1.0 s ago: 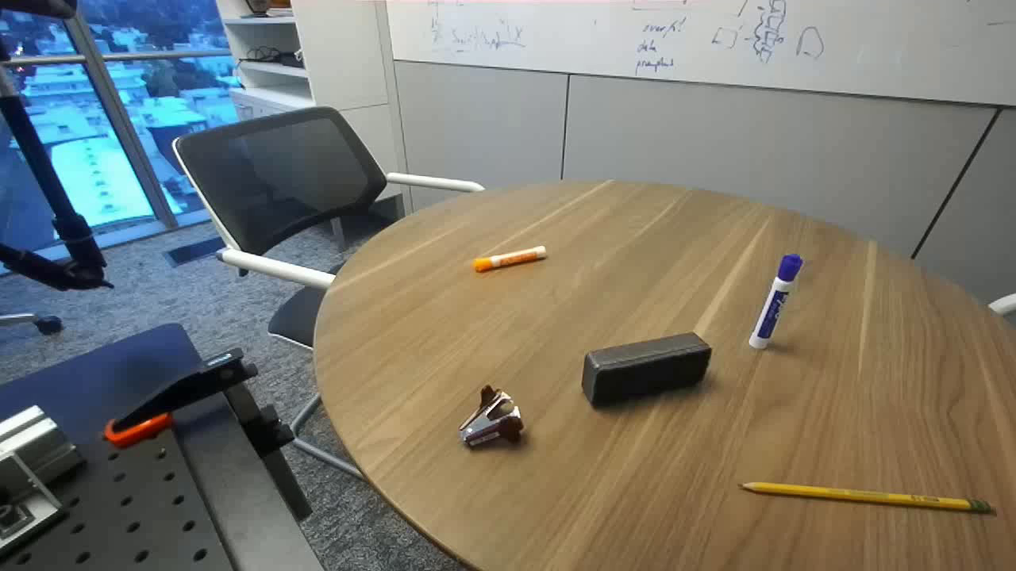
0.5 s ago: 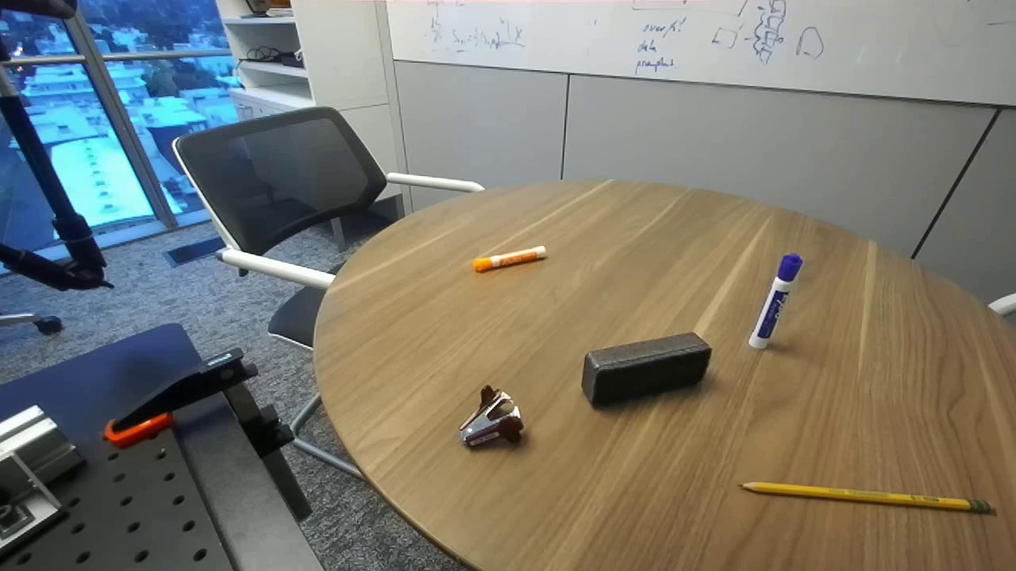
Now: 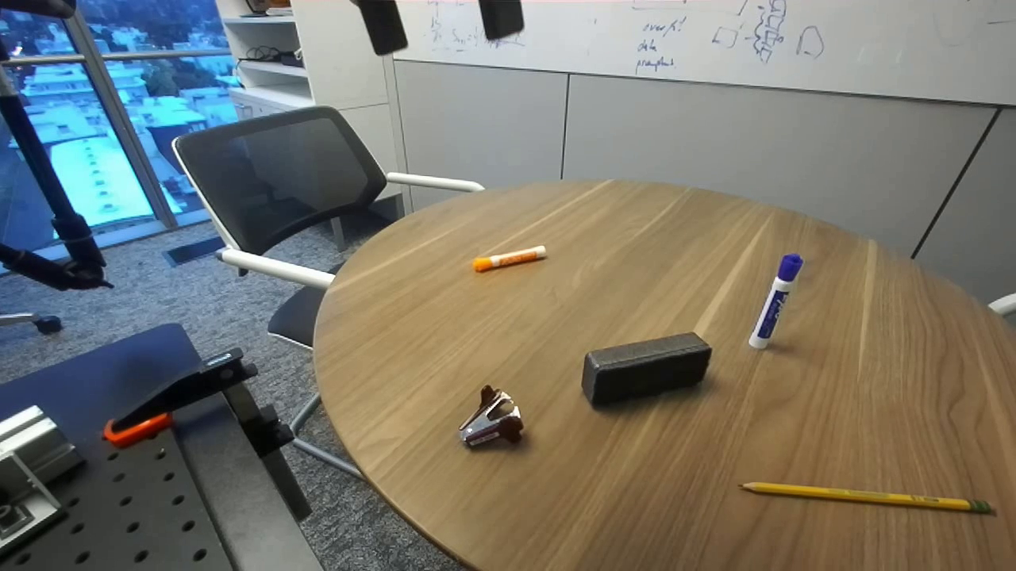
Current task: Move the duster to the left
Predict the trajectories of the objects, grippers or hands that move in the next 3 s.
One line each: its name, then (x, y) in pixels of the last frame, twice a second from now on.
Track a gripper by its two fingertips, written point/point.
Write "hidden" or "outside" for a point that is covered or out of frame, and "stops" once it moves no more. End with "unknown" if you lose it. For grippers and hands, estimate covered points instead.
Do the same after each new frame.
dark gray whiteboard duster: (646, 368) (646, 368) (646, 368) (646, 368) (630, 359) (571, 325) (511, 292)
black robot gripper: (392, 51)/(502, 36) (545, 170)/(653, 188) (619, 258)/(722, 296) (612, 296)/(685, 338) (594, 318)/(641, 361) (545, 298)/(579, 327) (497, 279)/(518, 293)

